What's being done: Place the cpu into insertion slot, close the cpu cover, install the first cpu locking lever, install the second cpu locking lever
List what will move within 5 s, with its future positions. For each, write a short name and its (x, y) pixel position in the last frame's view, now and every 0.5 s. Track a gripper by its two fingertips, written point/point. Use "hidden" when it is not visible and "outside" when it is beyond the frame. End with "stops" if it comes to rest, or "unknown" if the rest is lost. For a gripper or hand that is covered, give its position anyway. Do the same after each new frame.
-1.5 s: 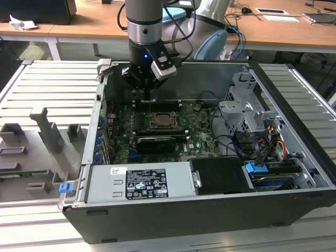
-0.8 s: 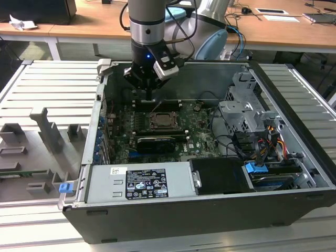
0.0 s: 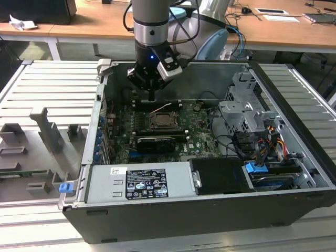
gripper: (152, 101)/(151, 101) (154, 101)/(154, 101) (157, 100)/(156, 100) (157, 101)/(156, 101) (157, 103)/(157, 103) (158, 104)/(158, 104) (159, 105)/(159, 105) (159, 105)/(159, 105) (161, 106)/(160, 106) (166, 108)/(166, 108) (167, 109)/(167, 109)

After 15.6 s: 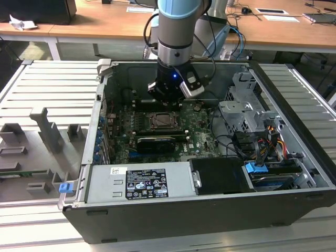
gripper: (169, 112)/(169, 112) (169, 110)/(169, 110) (170, 108)/(169, 108) (170, 109)/(170, 109) (170, 110)/(170, 110) (171, 112)/(170, 112) (171, 115)/(171, 115) (171, 120)/(171, 120) (172, 122)/(171, 122) (172, 124)/(171, 124) (170, 125)/(169, 125)

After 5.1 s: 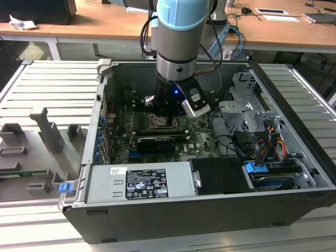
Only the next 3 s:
gripper: (169, 125)/(169, 125) (163, 125)/(163, 125) (159, 127)/(158, 127) (157, 130)/(157, 130) (153, 130)/(153, 130) (149, 130)/(149, 130) (149, 130)/(148, 130)

